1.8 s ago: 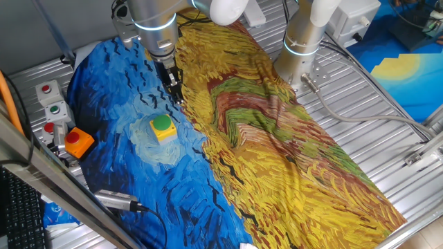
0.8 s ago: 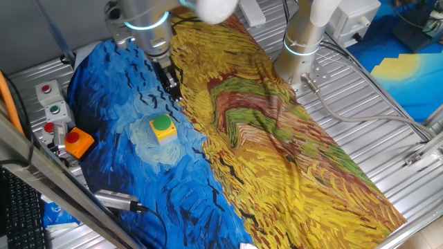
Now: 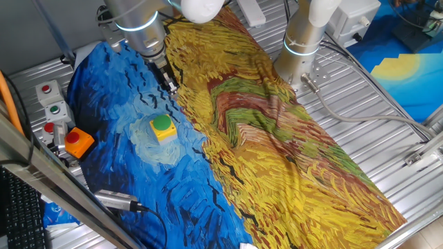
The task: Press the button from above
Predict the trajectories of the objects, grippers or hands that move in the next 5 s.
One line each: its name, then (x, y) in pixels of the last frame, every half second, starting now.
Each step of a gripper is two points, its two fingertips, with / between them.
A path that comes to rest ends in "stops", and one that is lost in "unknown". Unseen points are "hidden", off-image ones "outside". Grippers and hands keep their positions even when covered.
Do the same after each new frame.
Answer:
white control box: (352, 19) (352, 19) (352, 19) (352, 18) (357, 14) (361, 10) (364, 7) hidden hidden hidden hidden
gripper: (172, 95)/(172, 95) (172, 95)/(172, 95) (172, 95)/(172, 95) (172, 95)/(172, 95) (172, 95)/(172, 95) (172, 95)/(172, 95) (172, 95)/(172, 95) (160, 98)/(160, 98) (160, 97)/(160, 97) (166, 95)/(166, 95) (167, 95)/(167, 95)

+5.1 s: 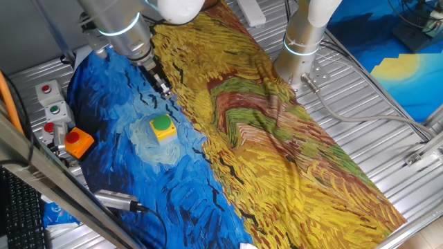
gripper: (167, 95)/(167, 95) (166, 97)/(166, 97) (164, 101)/(164, 101) (167, 107)/(167, 107) (167, 103)/(167, 103) (166, 99)/(166, 99) (166, 101)/(166, 101) (167, 107)/(167, 107) (167, 112)/(167, 112) (162, 109)/(162, 109) (161, 111)/(161, 111)

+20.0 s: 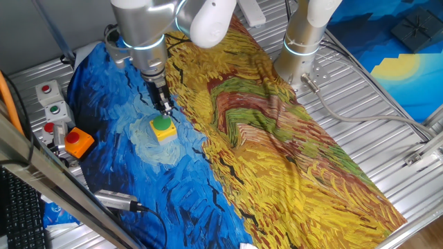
yellow box with green button: (163, 129) (163, 129) (163, 129) (163, 129) (157, 133) (154, 135) stops
gripper: (164, 117)/(164, 117) (165, 117)/(165, 117) (165, 118)/(165, 118) (165, 119)/(165, 119) (170, 123)/(170, 123) (162, 116)/(162, 116) (156, 103)/(156, 103) stops

